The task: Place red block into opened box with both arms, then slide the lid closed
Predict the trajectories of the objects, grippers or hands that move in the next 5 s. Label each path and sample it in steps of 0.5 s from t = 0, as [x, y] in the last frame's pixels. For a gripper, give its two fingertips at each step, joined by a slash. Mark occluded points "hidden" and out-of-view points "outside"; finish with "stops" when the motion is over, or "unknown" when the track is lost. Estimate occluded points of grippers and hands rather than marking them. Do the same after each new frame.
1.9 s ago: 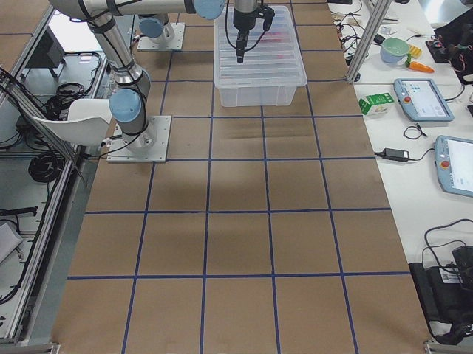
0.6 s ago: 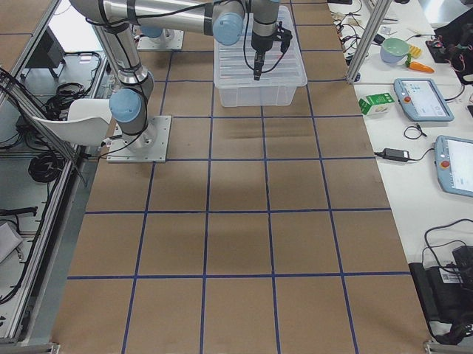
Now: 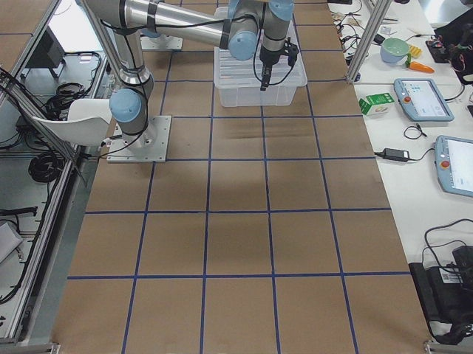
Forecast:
clear plastic box lid: [256, 45] [256, 45] [256, 45] [256, 46] [257, 49] [258, 54] [259, 59] [259, 63] [259, 67] stops
robot's right gripper: [265, 74]/[263, 90] [265, 79]/[264, 94] [266, 82]/[264, 97] [266, 84]/[265, 100] [270, 87]/[269, 103] [272, 97]/[272, 113] [273, 102]/[273, 119] [272, 108]/[273, 125] stops

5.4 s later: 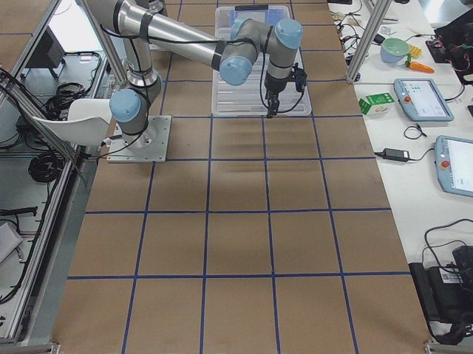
robot's left gripper: outside outside outside/[250, 4] [255, 8]/[254, 15] [256, 14]/[255, 19] [259, 9]/[258, 12] outside outside [253, 15]/[254, 19] [250, 25]/[250, 28] [248, 29]/[248, 32]
robot's right gripper: [268, 100]/[269, 118] [254, 75]/[253, 92] [244, 60]/[243, 76] [243, 57]/[241, 73] [242, 52]/[239, 68] [240, 49]/[237, 64] stops

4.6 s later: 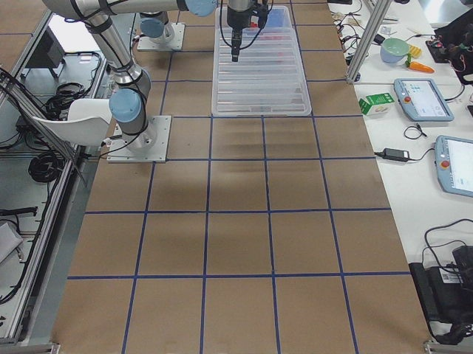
red block: [253, 24] [252, 28] [252, 32] [252, 35] hidden hidden hidden hidden hidden hidden hidden
robot's left gripper: [250, 25]/[250, 29] [248, 30]/[248, 33] [247, 33]/[247, 36] [247, 34]/[247, 38] [252, 28]/[252, 33] outside/[260, 5] outside stops
robot's right gripper: [237, 46]/[235, 61] [236, 48]/[234, 63] [235, 50]/[233, 65] [236, 51]/[234, 65] [238, 51]/[235, 66] [242, 57]/[240, 72] [255, 83]/[256, 100] [263, 107]/[266, 125] [264, 116]/[267, 135] [260, 120]/[263, 138] [258, 119]/[259, 137]

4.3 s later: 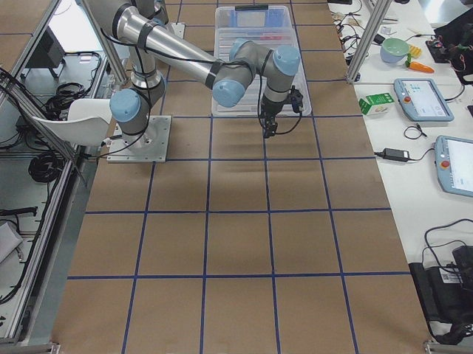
clear plastic box lid: [259, 69] [258, 64] [258, 60] [258, 55] [257, 51] [257, 47] stops
robot's right gripper: [263, 119]/[266, 137] [258, 120]/[259, 138] [259, 114]/[259, 132] [260, 103]/[259, 120] [260, 94]/[259, 110] [260, 89]/[259, 105] [266, 85]/[265, 101] [263, 64]/[261, 80] [249, 44]/[244, 59] [240, 47]/[235, 61] [240, 47]/[234, 61]

